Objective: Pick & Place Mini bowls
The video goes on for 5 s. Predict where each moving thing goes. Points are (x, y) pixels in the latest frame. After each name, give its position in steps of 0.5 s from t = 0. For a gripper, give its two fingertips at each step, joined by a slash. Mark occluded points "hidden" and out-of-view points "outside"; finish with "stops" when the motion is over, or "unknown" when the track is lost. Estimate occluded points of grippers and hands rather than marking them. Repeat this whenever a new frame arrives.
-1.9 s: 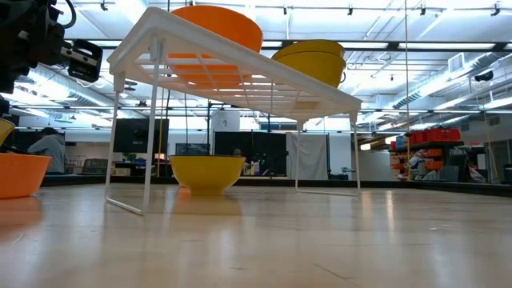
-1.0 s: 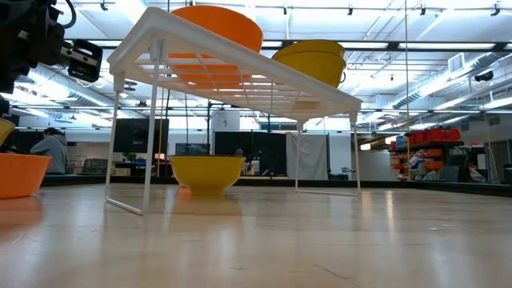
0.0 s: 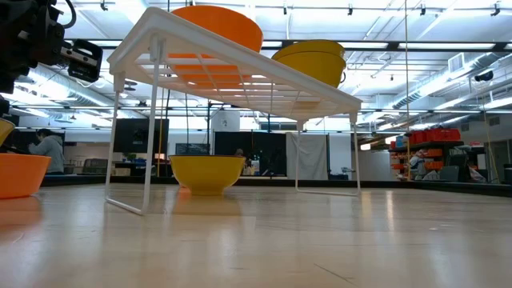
orange plastic bowl: hidden hidden hidden hidden hidden (218, 2) (222, 18) (222, 26) (223, 43) stops
robot's right gripper: outside outside outside outside outside (249, 13)/(249, 13) (255, 37)/(255, 37) (253, 38)/(253, 39) (249, 36)/(253, 41) (233, 15)/(240, 28) outside

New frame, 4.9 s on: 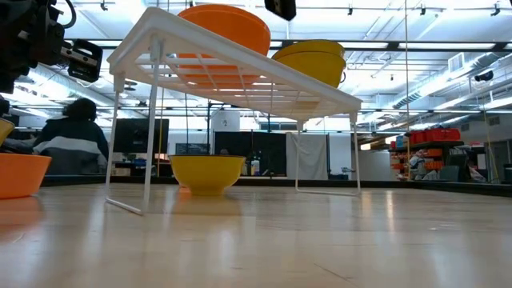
robot's left gripper: (41, 13)/(31, 8) (41, 13)/(31, 8) (41, 13)/(31, 9) (41, 13)/(31, 9) (41, 13)/(31, 9) (41, 13)/(31, 9) (41, 13)/(31, 9) (41, 13)/(31, 9) (41, 13)/(31, 9) (41, 13)/(31, 9) (54, 15)/(45, 11)
robot's right gripper: outside outside outside (357, 9)/(357, 9) outside outside outside outside outside outside outside

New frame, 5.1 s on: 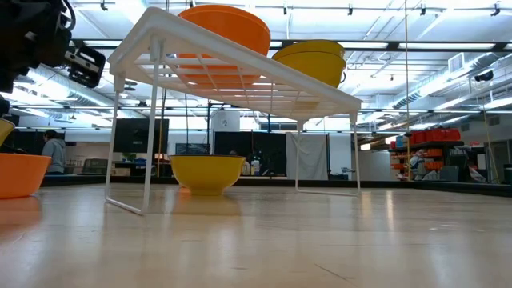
robot's left gripper: (54, 16)/(46, 11) (88, 8)/(83, 3) outside outside outside outside outside outside (187, 39)/(185, 38) (189, 74)/(180, 72) (195, 98)/(187, 96)

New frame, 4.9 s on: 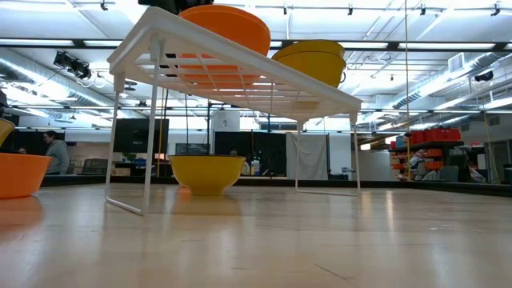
orange plastic bowl: (196, 178) (196, 178) (196, 178) (196, 178) (196, 178) (196, 178) (195, 177) (193, 163) (196, 130) (203, 81) (220, 22)
robot's left gripper: (192, 96)/(183, 93) (194, 118)/(184, 119) (195, 140)/(184, 144) (189, 162)/(178, 166) (191, 170)/(180, 175) (192, 170)/(185, 173) (185, 172)/(184, 172) (180, 162)/(180, 162) (189, 121)/(188, 121) (197, 71)/(196, 71) (204, 18)/(204, 18)

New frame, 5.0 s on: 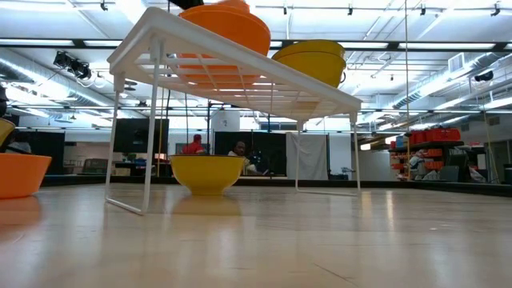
orange plastic bowl: (220, 22) (219, 4) (220, 9) (222, 16) (222, 22) (219, 23) (216, 36) stops
robot's left gripper: (204, 18)/(204, 18) outside outside (176, 3)/(175, 3) (175, 14)/(174, 14) (173, 9)/(167, 9) (179, 8)/(159, 8) (177, 2)/(159, 3) (167, 27)/(153, 24) (175, 50)/(166, 49) (172, 67)/(172, 63)

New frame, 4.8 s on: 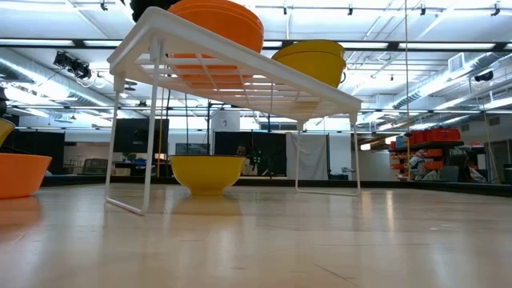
yellow bowl with dark rim: (207, 174) (207, 174) (207, 174) (207, 174) (207, 174) (207, 174) (207, 174) (206, 173) (203, 173) (195, 172) (194, 173)
robot's left gripper: (174, 61)/(171, 58) (176, 73)/(177, 67) (185, 97)/(187, 92) (185, 120)/(188, 112) (180, 137)/(183, 130) (182, 150)/(190, 138) (182, 168)/(190, 157) (183, 167)/(188, 161) (185, 164)/(185, 164) (182, 158)/(182, 158) (184, 149)/(184, 149)

